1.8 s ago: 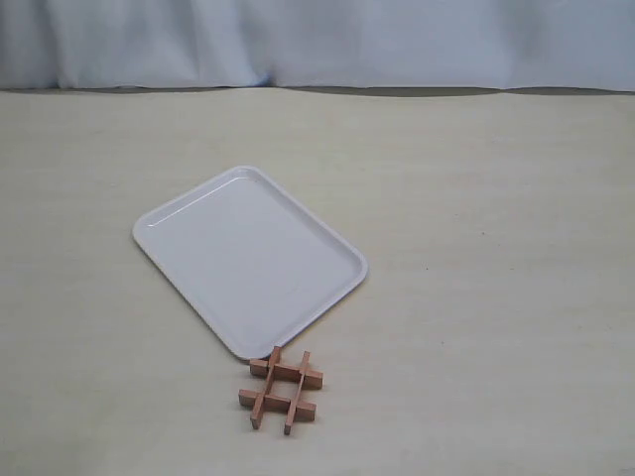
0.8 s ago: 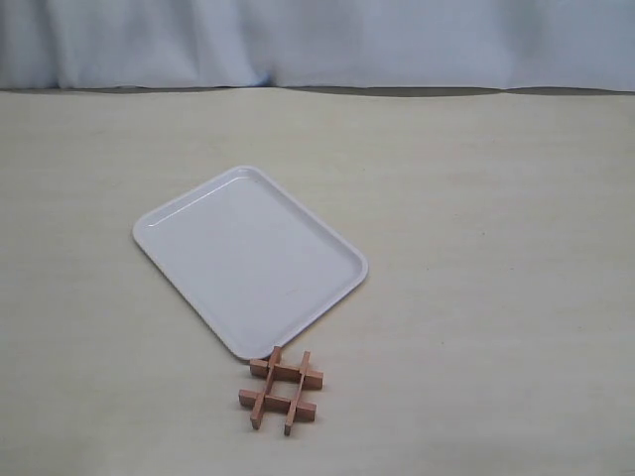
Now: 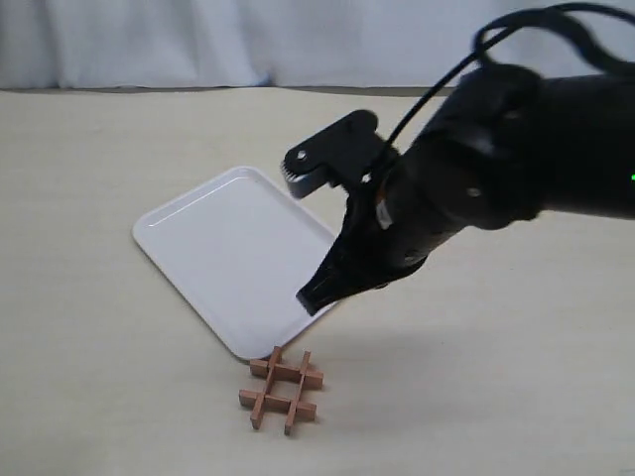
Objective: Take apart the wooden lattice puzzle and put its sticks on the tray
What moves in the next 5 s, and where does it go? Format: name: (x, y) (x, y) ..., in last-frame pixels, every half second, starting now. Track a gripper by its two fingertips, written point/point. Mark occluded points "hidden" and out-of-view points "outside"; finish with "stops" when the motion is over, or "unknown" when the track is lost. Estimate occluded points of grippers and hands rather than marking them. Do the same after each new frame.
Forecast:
notched wooden stick: (297, 393) (297, 393) (297, 393) (297, 393) (297, 393) (293, 396) (286, 401) (259, 352) (218, 268) (201, 207) (281, 243)
notched wooden stick: (266, 387) (266, 387) (266, 387) (266, 387) (266, 387) (263, 385) (258, 383) (254, 382) stops
notched wooden stick: (277, 405) (277, 405) (277, 405) (277, 405) (277, 405) (272, 404) (263, 403) (258, 403) (255, 403) stops
robot's right gripper: (357, 265)/(360, 262) (345, 325)/(359, 288) (334, 328)/(318, 290) (328, 348)/(303, 320) (328, 358)/(302, 331) (320, 365)/(293, 342) (317, 361)/(311, 356) (306, 369)/(301, 364) (273, 324)/(268, 317) (250, 216)/(251, 209) (314, 257)/(316, 251)

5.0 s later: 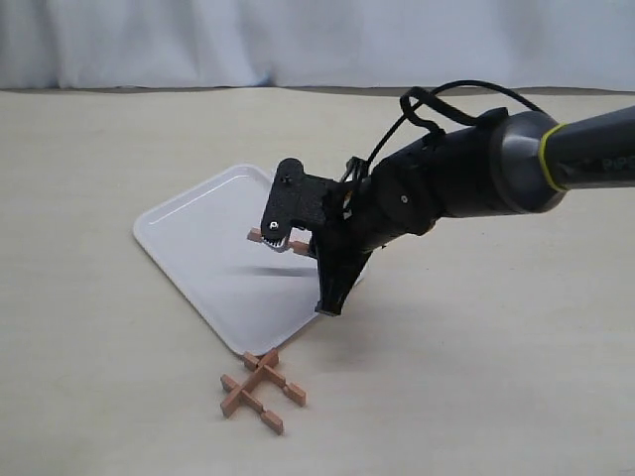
notched wooden stick: (281, 243) (294, 260) (299, 260) (299, 260) (299, 260) (299, 260) (299, 260) hidden (299, 260) hidden hidden
notched wooden stick: (250, 383) (250, 383) (250, 383) (249, 383) (246, 382) (243, 381) (239, 378) (213, 336) (217, 254) (235, 247) (240, 281)
notched wooden stick: (275, 379) (275, 379) (275, 379) (272, 379) (270, 379) (268, 381) (265, 382) (256, 380) stops
notched wooden stick: (252, 404) (252, 404) (252, 404) (251, 403) (248, 403) (246, 404) (241, 405) (235, 403) stops
robot's right gripper: (314, 257)/(316, 251) (315, 270)/(334, 225) (314, 345)/(288, 291) (282, 369)/(257, 332) (274, 356)/(267, 346) (282, 368)/(265, 343) (275, 363)/(271, 357) (268, 344)/(264, 338) (239, 230)/(240, 223) (268, 261)/(271, 253) (258, 263)/(279, 223)

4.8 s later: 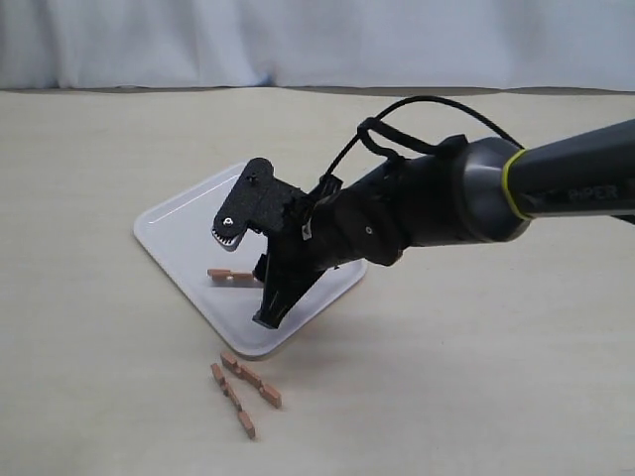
notched wooden stick: (240, 278) (241, 285) (241, 291) hidden (241, 291) (241, 291) (241, 291) hidden hidden hidden hidden
notched wooden stick: (251, 379) (251, 379) (251, 379) (251, 379) (250, 371) (244, 331) (212, 245) (203, 243) (200, 266) hidden hidden
robot's right gripper: (260, 281)/(279, 245) (287, 291)/(309, 248) (280, 390)/(305, 340) (273, 402)/(299, 351) (267, 418)/(293, 370) (270, 378)/(273, 372) (221, 228)/(226, 223) (214, 240)/(245, 208) (240, 307)/(273, 271) (195, 383)/(231, 342) (212, 412)/(246, 373)

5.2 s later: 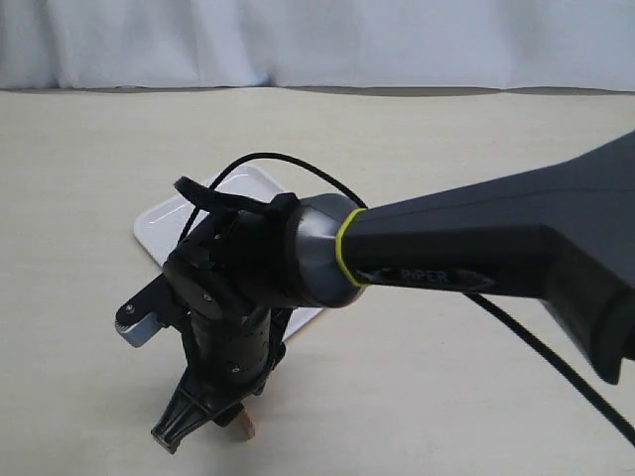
notched wooden stick: (233, 401) hidden hidden hidden hidden hidden (238, 235) stops
robot's right gripper: (219, 419)/(250, 382) (218, 343)/(221, 337) (224, 205)/(228, 202) (224, 232)/(255, 200) (245, 236)/(249, 228) (250, 367)/(252, 363) (414, 262)/(417, 260) outside outside outside outside

